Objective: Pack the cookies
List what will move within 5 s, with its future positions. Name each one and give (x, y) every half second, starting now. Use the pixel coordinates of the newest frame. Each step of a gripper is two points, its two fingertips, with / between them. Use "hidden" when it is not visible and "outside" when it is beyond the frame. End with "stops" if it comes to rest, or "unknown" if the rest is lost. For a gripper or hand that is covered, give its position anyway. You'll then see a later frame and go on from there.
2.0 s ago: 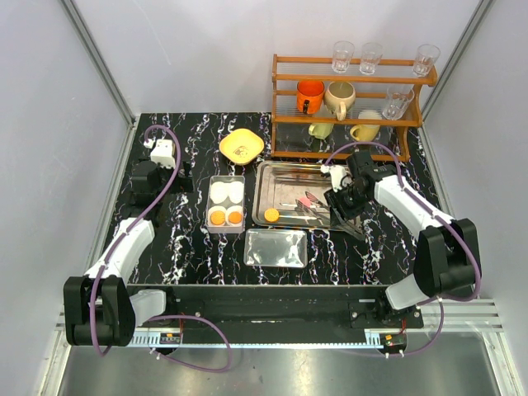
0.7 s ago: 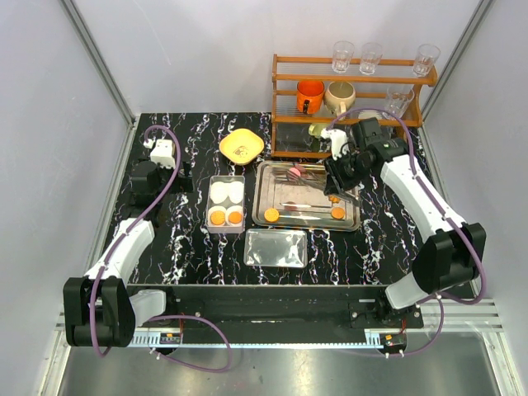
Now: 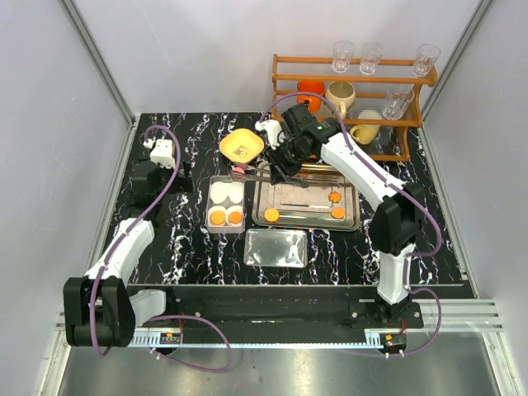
metal tongs: (268, 177) (253, 181) (247, 188) (246, 189) (245, 189) (244, 188) (248, 183) (272, 186) (323, 195) (348, 207) (359, 212)
pink round cookie: (238, 172) (224, 179) (219, 187) (218, 190) (219, 194) stops
robot's right gripper: (273, 183)/(277, 179) (258, 186)/(262, 182) (252, 192)/(256, 187) (251, 194)/(255, 190) (250, 196)/(255, 189) (250, 196)/(256, 188) (249, 188)/(255, 181) (278, 190)/(284, 183) (330, 200)/(337, 194) (353, 215)/(362, 208) (362, 220)/(372, 214)

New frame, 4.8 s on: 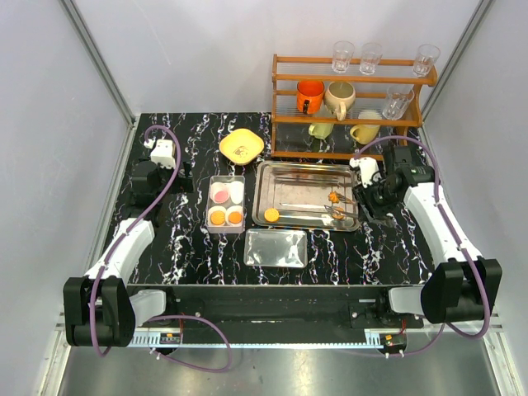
metal tongs: (357, 211) (362, 215) (365, 219) (365, 222) (365, 226) (364, 228) (364, 229) (364, 220) (364, 218) stops
robot's right gripper: (361, 219)/(371, 213) (365, 224)/(375, 218) (366, 228)/(375, 223) (367, 230)/(375, 226) (368, 234)/(375, 230) (367, 237)/(375, 234) (368, 236)/(374, 234) (369, 224)/(372, 222) (367, 224)/(374, 220) stops

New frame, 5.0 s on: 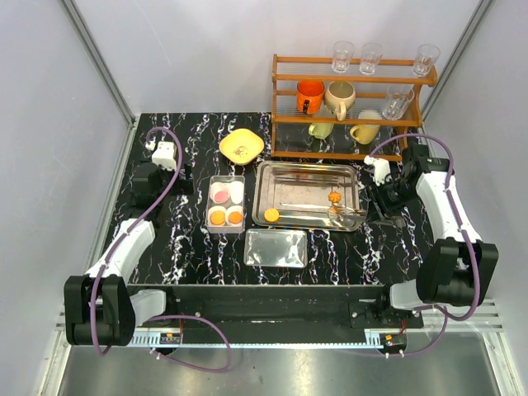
metal tongs: (365, 215) (366, 214) (366, 211) (365, 215) (365, 217) (365, 219) (364, 219) (358, 205) (334, 189) (289, 174) (273, 171)
orange round cookie: (333, 212) (333, 212) (333, 212) (333, 212) (333, 212) (333, 212) (333, 212) (326, 199) (302, 186) (259, 176) (244, 176)
robot's right gripper: (368, 221)/(375, 218) (369, 219)/(375, 216) (369, 217)/(376, 212) (367, 221)/(375, 217) (366, 223)/(373, 219) (366, 223)/(373, 220) (367, 223)/(373, 220) (367, 209)/(373, 206) (334, 196)/(338, 192) (293, 176)/(297, 172) (278, 174)/(282, 170)

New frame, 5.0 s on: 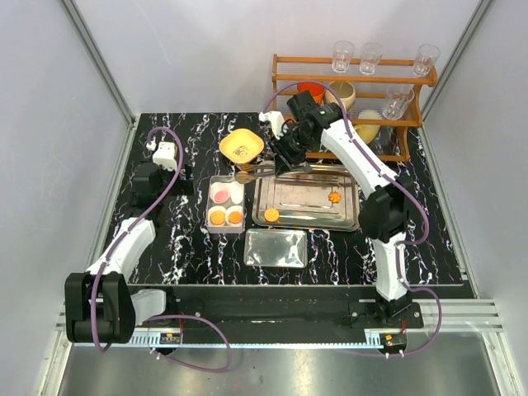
metal tongs: (271, 171) (265, 177) (263, 178) (262, 180) (262, 182) (262, 182) (262, 181) (272, 179) (300, 172) (333, 171) (383, 195)
orange round cookie: (243, 176) (236, 183) (235, 186) (235, 187) (236, 189) stops
robot's right gripper: (277, 174)/(281, 170) (270, 180)/(273, 176) (269, 181)/(272, 178) (268, 182)/(271, 178) (268, 185)/(271, 181) (268, 186)/(273, 180) (269, 187)/(274, 180) (269, 182)/(274, 176) (276, 175)/(281, 169) (338, 172)/(344, 168) (385, 201)/(392, 199)

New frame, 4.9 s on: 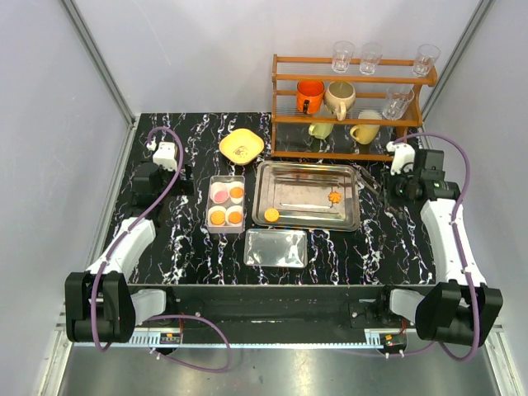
metal tongs: (381, 193) (389, 202) (390, 208) (388, 211) stops
robot's left gripper: (165, 174)/(193, 176) (165, 174)/(193, 176) (165, 174)/(193, 176) (165, 174)/(193, 176) (165, 174)/(193, 176) (166, 174)/(194, 177) (177, 176)/(203, 183) (173, 175)/(200, 181) stops
robot's right gripper: (380, 199)/(387, 197) (395, 209)/(403, 208) (390, 215)/(399, 214) (387, 219)/(396, 219) (384, 217)/(398, 217) (387, 201)/(406, 200) (349, 205)/(365, 197) (312, 227)/(323, 219) (304, 243)/(312, 235) (303, 247)/(310, 241) (304, 245)/(306, 243)

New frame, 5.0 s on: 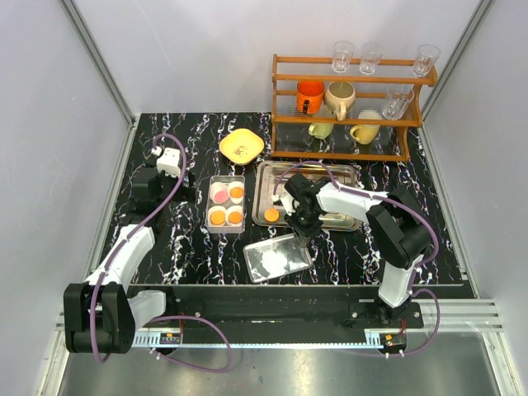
silver tin lid: (277, 257) (284, 266) (278, 252) (269, 221) (265, 204) (266, 202) (266, 199) (266, 194) (263, 186) (254, 171) (248, 161)
robot's left gripper: (170, 177)/(197, 182) (170, 177)/(197, 183) (188, 179)/(212, 190) (214, 182)/(227, 200) (232, 192)/(241, 209) (238, 185)/(245, 200) (247, 190)/(257, 205) (251, 195)/(256, 201) (250, 195)/(251, 196) (241, 181)/(242, 182) (236, 171)/(238, 172)
robot's right gripper: (304, 245)/(306, 243) (305, 245)/(305, 245) (297, 227)/(297, 227) (289, 193)/(289, 193) (285, 174)/(285, 174) (287, 175)/(287, 175) (288, 172)/(288, 172) (290, 168)/(290, 168) (287, 167)/(296, 159) (275, 159)/(289, 152) (251, 158)/(261, 154)

